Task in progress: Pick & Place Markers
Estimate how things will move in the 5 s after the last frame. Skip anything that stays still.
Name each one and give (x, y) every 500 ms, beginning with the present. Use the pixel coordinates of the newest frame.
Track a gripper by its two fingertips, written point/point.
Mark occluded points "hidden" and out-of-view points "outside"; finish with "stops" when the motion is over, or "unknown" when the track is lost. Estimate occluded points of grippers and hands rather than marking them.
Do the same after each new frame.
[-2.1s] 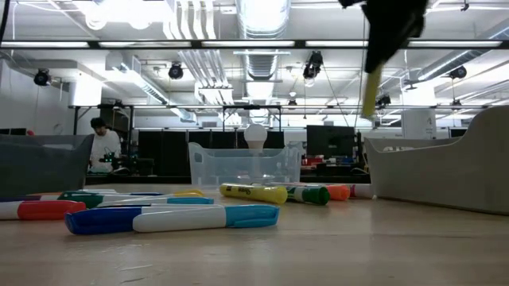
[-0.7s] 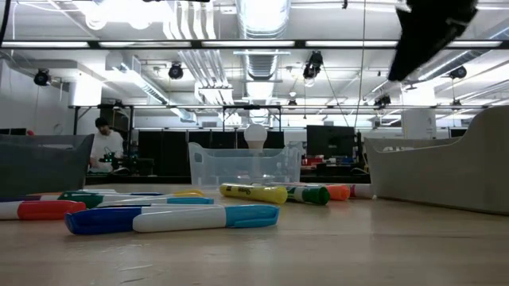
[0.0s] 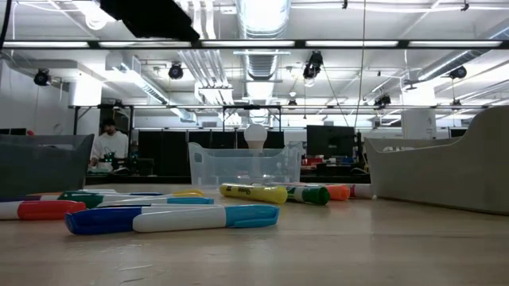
green Expo marker: (294, 193) (294, 193) (294, 193) (294, 193) (298, 193) (305, 192) (312, 192) stops
red Expo marker: (334, 190) (334, 190) (334, 190) (334, 190) (331, 190) (325, 189) (319, 189) (312, 189) (305, 189) (299, 189) (299, 189)
orange Expo marker: (313, 191) (313, 191) (313, 191) (313, 191) (315, 191) (319, 190) (324, 190) stops
robot's left gripper: (197, 35)/(192, 22) (212, 89)/(206, 84) (228, 135)/(222, 138) (241, 150)/(234, 152) (249, 178)/(243, 183) (240, 194)/(236, 197) (237, 194)/(236, 195) (226, 96)/(224, 93) outside outside outside

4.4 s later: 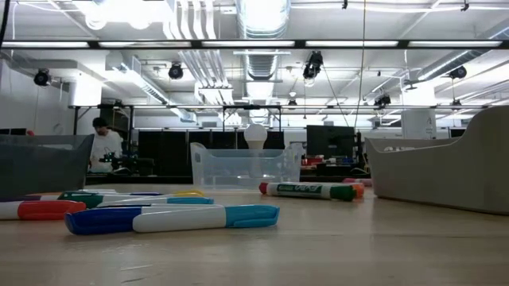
yellow highlighter: hidden hidden hidden hidden hidden hidden hidden hidden (216, 1) (301, 20) (406, 45)
robot's right gripper: outside outside outside outside outside outside outside outside outside outside (380, 26)/(382, 32)

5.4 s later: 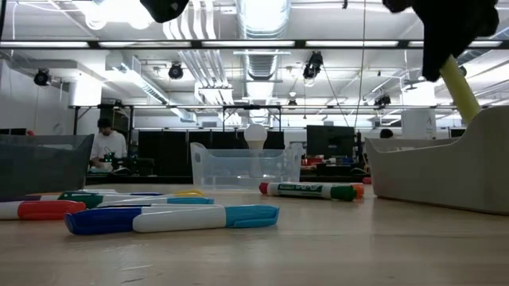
yellow highlighter: (460, 89) (472, 123) hidden hidden hidden hidden hidden hidden hidden hidden hidden
robot's left gripper: outside outside outside (199, 6)/outside (191, 31)/(177, 7) (193, 59)/(179, 38) (189, 55)/(173, 31) (197, 42)/(181, 19) (197, 42)/(181, 18) (196, 41)/(181, 16) (201, 37)/(186, 15)
robot's right gripper: (427, 79)/(430, 81) (448, 123)/(450, 122) (436, 119)/(442, 116) (397, 63)/(405, 71) outside outside outside outside stops

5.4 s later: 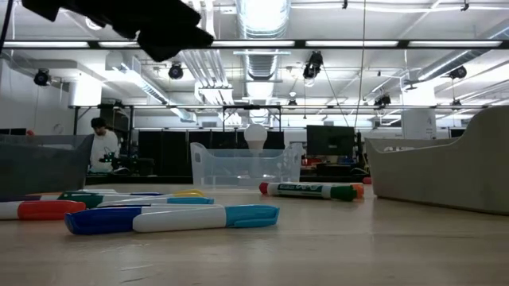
green Expo marker: (312, 191) (312, 191) (312, 191) (312, 191) (310, 191) (309, 191) (309, 191) (310, 178) (308, 118) (276, 109) (253, 132)
robot's left gripper: (211, 39)/(201, 21) (222, 81)/(215, 73) (254, 114)/(249, 115) (282, 166)/(277, 172) (284, 179)/(280, 184) (276, 189)/(270, 190) (269, 205)/(266, 208) (271, 183)/(269, 184) (272, 129)/(271, 127) (246, 106)/(245, 105) (228, 136)/(228, 137)

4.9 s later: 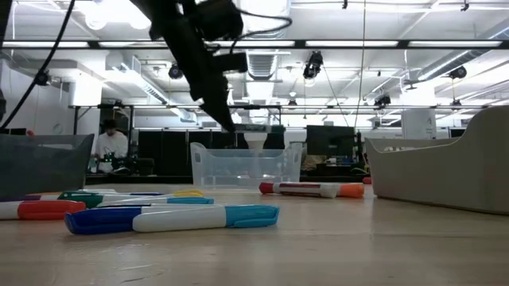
green Expo marker: (254, 129) (251, 145) (243, 182) stops
robot's left gripper: (230, 129)/(231, 130) (229, 142)/(231, 143) (248, 128)/(246, 128) (271, 145)/(266, 147) (288, 174)/(284, 179) (280, 193)/(276, 196) (276, 181)/(276, 181) (301, 164)/(299, 166) (296, 171)/(294, 174) (286, 169)/(282, 172) (229, 154)/(227, 154)

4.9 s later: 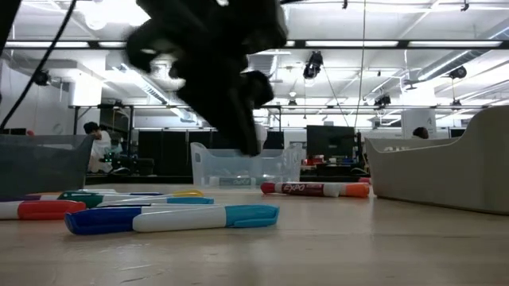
red Expo marker: (301, 189) (301, 189) (301, 189) (301, 189) (298, 189) (288, 190) (262, 161) (256, 82) (255, 118) (253, 152) (250, 183)
orange Expo marker: (329, 189) (329, 189) (329, 189) (330, 189) (335, 189) (347, 186) stops
robot's left gripper: (252, 151)/(247, 150) (132, 84)/(132, 84) outside outside outside outside outside outside outside outside outside
robot's right gripper: outside (308, 4)/(318, 18) (294, 91)/(305, 98) (302, 167)/(311, 164) (306, 201)/(315, 194) (302, 200)/(306, 198) (281, 170)/(283, 170) (270, 92)/(271, 91) (268, 123)/(270, 123) (264, 147)/(268, 146) (299, 121)/(303, 121)

